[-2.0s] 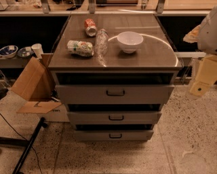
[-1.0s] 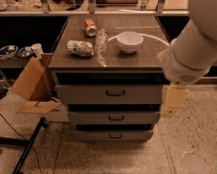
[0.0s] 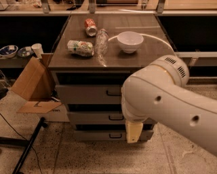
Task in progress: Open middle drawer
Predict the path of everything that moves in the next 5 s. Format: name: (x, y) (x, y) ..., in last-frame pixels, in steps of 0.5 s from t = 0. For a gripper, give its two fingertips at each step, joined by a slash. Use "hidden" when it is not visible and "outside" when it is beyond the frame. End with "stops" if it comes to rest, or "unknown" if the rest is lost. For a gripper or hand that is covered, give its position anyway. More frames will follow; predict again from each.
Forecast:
robot gripper: (122, 90)/(132, 142) (113, 97)/(122, 146) (108, 101)/(118, 149) (100, 102)/(110, 144) (93, 104)/(101, 140) (88, 107)/(94, 143) (85, 107)/(91, 141) (85, 107)/(89, 139) (84, 107)/(87, 137) (84, 107)/(86, 136) (83, 108)/(84, 138)

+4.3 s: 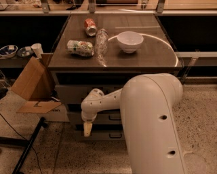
gray drawer with black handle: (114, 116) (114, 116) (114, 116) (115, 117) (115, 118) (115, 119) (115, 120) (115, 121) (115, 122) stops
robot gripper: (84, 106)/(86, 136) (83, 108)/(85, 137) (82, 109)/(84, 139) (81, 111)/(82, 141) (80, 111)/(81, 142) (80, 114)/(81, 145) (80, 116)/(81, 147) (81, 118)/(82, 149) (82, 120)/(82, 151) stops

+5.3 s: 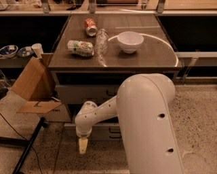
gray drawer with black handle: (115, 123) (115, 123) (115, 124) (115, 124) (115, 125) (115, 125) (115, 126) (115, 127) (115, 127) (115, 130) (115, 134)
robot gripper: (82, 122)/(82, 153) (82, 122)/(82, 153) (82, 123)/(82, 154) (82, 123)/(82, 155) (82, 125)/(82, 157) (82, 126)/(82, 158) (81, 127)/(82, 160) (81, 128)/(81, 162) (81, 129)/(81, 162) (76, 135)/(77, 170) (76, 138)/(77, 173)

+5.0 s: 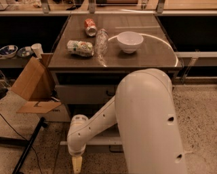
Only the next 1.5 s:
robot gripper: (76, 138)/(77, 173) (76, 151)/(81, 173) outside outside

